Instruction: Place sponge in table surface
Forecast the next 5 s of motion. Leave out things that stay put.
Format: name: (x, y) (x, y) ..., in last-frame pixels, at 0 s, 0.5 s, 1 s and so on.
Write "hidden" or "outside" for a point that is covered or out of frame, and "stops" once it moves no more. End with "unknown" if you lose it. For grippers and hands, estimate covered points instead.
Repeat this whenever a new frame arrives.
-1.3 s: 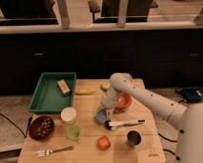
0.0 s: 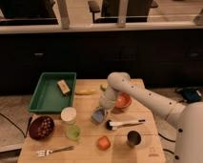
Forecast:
blue sponge: (99, 116) (101, 120) stops

